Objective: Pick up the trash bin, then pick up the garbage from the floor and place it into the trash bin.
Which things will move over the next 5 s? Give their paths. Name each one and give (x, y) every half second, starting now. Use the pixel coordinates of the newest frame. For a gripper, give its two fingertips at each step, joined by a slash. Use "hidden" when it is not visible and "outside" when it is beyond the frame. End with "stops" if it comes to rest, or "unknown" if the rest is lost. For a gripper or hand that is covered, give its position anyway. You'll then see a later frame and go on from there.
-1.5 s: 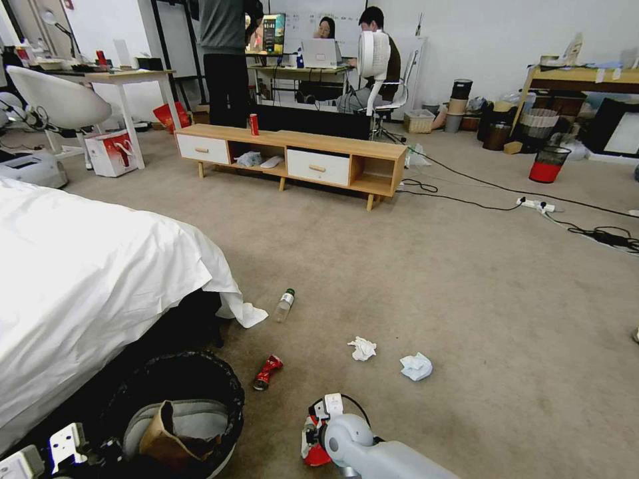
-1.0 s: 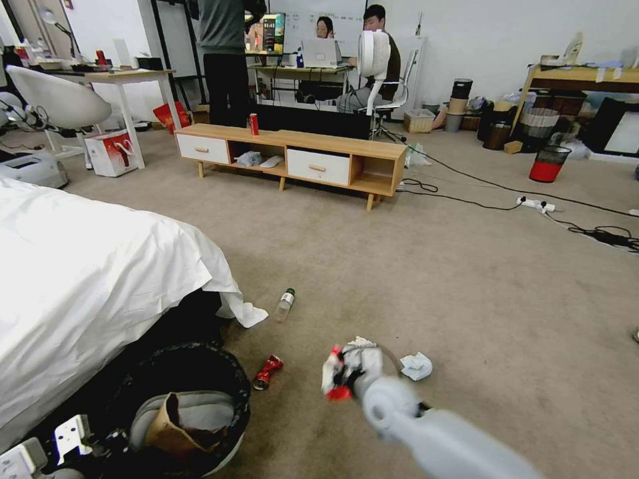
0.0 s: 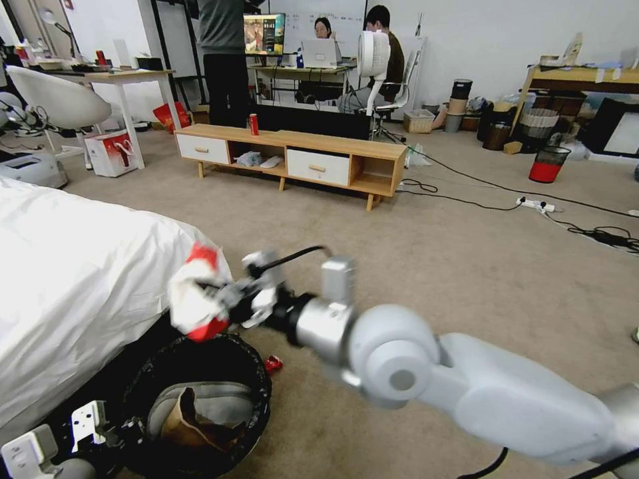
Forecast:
crumpled red and white wrapper: (199, 293) (199, 336) (199, 378) (201, 404) (211, 405) (218, 404) (216, 402) (220, 411) (222, 409) (231, 403) (231, 406)
robot's right gripper: (219, 271)/(218, 272) (172, 363)/(171, 364) (194, 388)/(194, 388) (195, 403)/(194, 404) (205, 398)/(205, 399) (218, 403)/(218, 404) (223, 404)/(220, 407) (235, 386)/(210, 406) (242, 371)/(199, 403) (233, 342)/(184, 370) (215, 327)/(162, 351)

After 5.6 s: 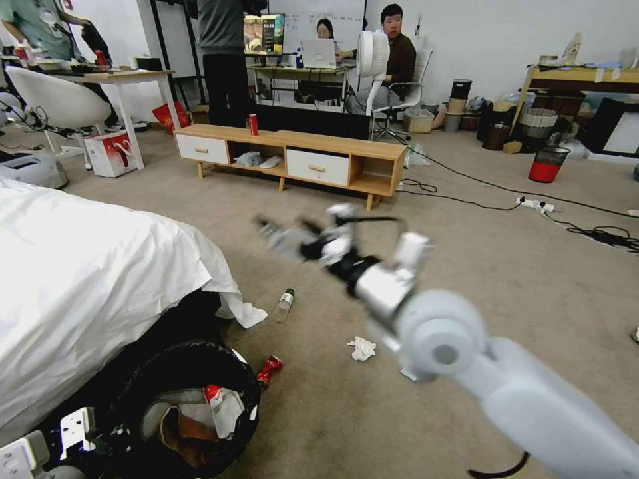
black-lined trash bin: (186, 413) (174, 423) stops
crumpled red and white wrapper: (224, 410) (211, 425) stops
robot's left gripper: (132, 422)/(132, 422) (117, 439)/(118, 439) (115, 445)/(115, 445) stops
robot's right gripper: (296, 225)/(253, 224) (442, 143)/(396, 142) (500, 211)/(440, 218) (506, 258)/(444, 268) (502, 270)/(442, 278) (505, 269)/(445, 277) (508, 268)/(448, 276) (511, 267)/(450, 275) (511, 267)/(451, 274) (506, 267)/(447, 275) (514, 266)/(454, 273)

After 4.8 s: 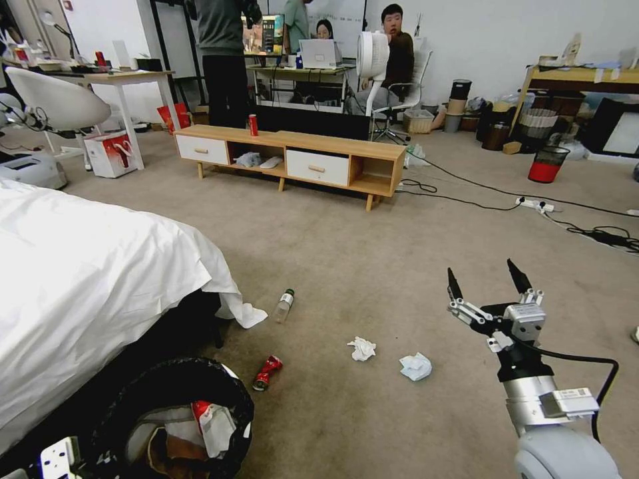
crumpled light blue face mask: (416, 366) (416, 366) (419, 378) (423, 390) (426, 401) stops
robot's right gripper: (511, 266)/(452, 273) (515, 267)/(454, 274) (514, 266)/(454, 274) (512, 267)/(452, 275) (510, 267)/(451, 275) (510, 267)/(451, 275) (508, 267)/(450, 275) (507, 265)/(451, 273) (499, 308)/(450, 305) (469, 364)/(427, 359) (461, 386)/(422, 382)

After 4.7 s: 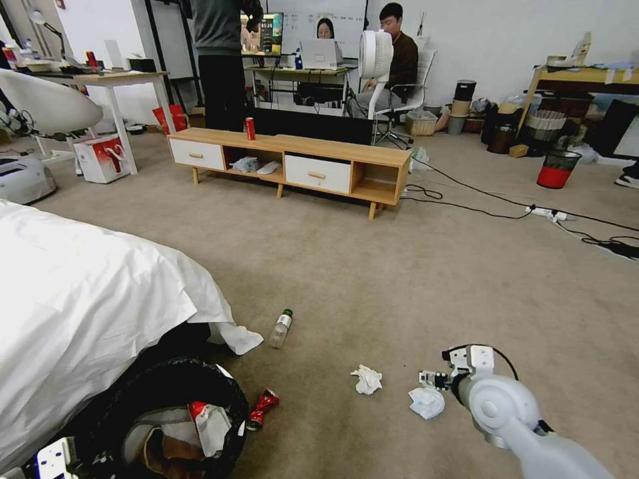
robot's right gripper: (463, 376)/(422, 371) (464, 390)/(424, 386) (467, 400)/(428, 394) (450, 411)/(414, 404) (452, 406)/(418, 399) (443, 405)/(414, 400) (445, 408)/(418, 403) (435, 408)/(426, 407) (429, 413)/(429, 413) (445, 413)/(444, 413) (437, 396)/(437, 396)

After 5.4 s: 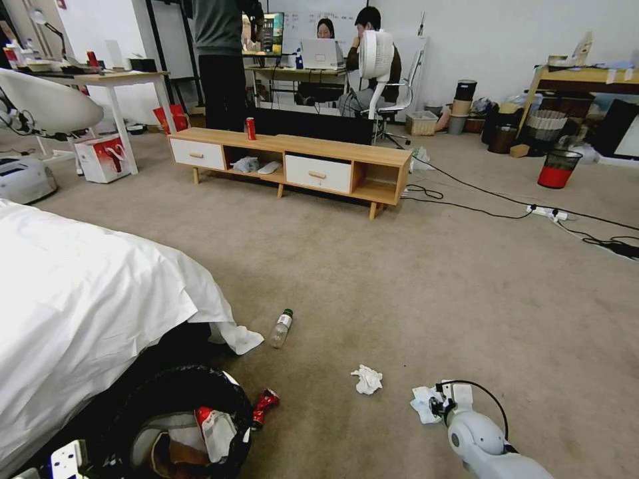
black-lined trash bin: (177, 431) (176, 431) (174, 432) (173, 433) (172, 434) (172, 434) (172, 434) (173, 435) (178, 433) (185, 429) (190, 424)
crumpled red and white wrapper: (216, 432) (216, 432) (214, 434) (213, 435) (212, 436) (212, 436) (212, 437) (213, 438) (216, 433) (222, 430) (228, 426)
crumpled light blue face mask: (427, 404) (427, 404) (427, 404) (427, 404) (427, 403) (426, 403) (425, 404) (425, 406) (429, 407) (422, 373) (346, 351)
robot's left gripper: (121, 452)/(122, 451) (121, 452)/(121, 451) (119, 453)/(119, 453) (119, 455)/(119, 455) (119, 456)/(119, 455) (116, 457)/(117, 457) (118, 457)/(119, 457) (118, 460)/(118, 459) (123, 456)/(123, 455) (130, 449)/(130, 449) (143, 435)/(143, 435)
robot's right gripper: (449, 401)/(433, 400) (459, 409)/(424, 407) (446, 409)/(412, 406) (445, 412)/(411, 409) (446, 411)/(413, 408) (431, 407)/(408, 406) (422, 411)/(418, 411) (419, 414)/(419, 414) (428, 414)/(428, 414) (427, 377)/(426, 377) (366, 276)/(366, 276)

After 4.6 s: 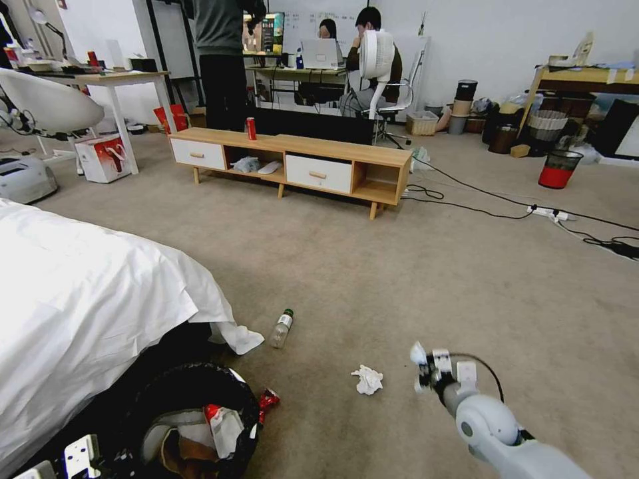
black-lined trash bin: (187, 428) (190, 424) (194, 419) (195, 414) (192, 413) (192, 412) (195, 411) (194, 412) (193, 413) (192, 413) (187, 415)
crumpled red and white wrapper: (224, 429) (229, 425) (234, 421) (236, 416) (233, 416) (232, 415) (234, 414) (233, 415) (232, 417) hidden hidden
crumpled light blue face mask: (419, 364) (328, 348) (237, 332) (197, 356) (200, 393) (194, 409) (208, 403) (212, 394) (227, 414) (225, 415) (219, 417)
robot's left gripper: (133, 445)/(134, 445) (142, 434)/(142, 433) (143, 434)/(144, 433) (141, 427)/(142, 427) (140, 425)/(140, 424) (141, 423)/(142, 422) (143, 422)/(144, 421) (142, 423)/(143, 423) (141, 424)/(142, 424) (140, 426)/(141, 426) (133, 429)/(134, 429)
robot's right gripper: (416, 354)/(416, 354) (346, 261)/(346, 261) (218, 286)/(218, 286) (197, 354)/(196, 354) (201, 391)/(200, 392) (195, 407)/(195, 407) (211, 403)/(211, 403) (225, 392)/(211, 406) (243, 377)/(206, 412) (249, 350)/(206, 383) (321, 237)/(278, 246)

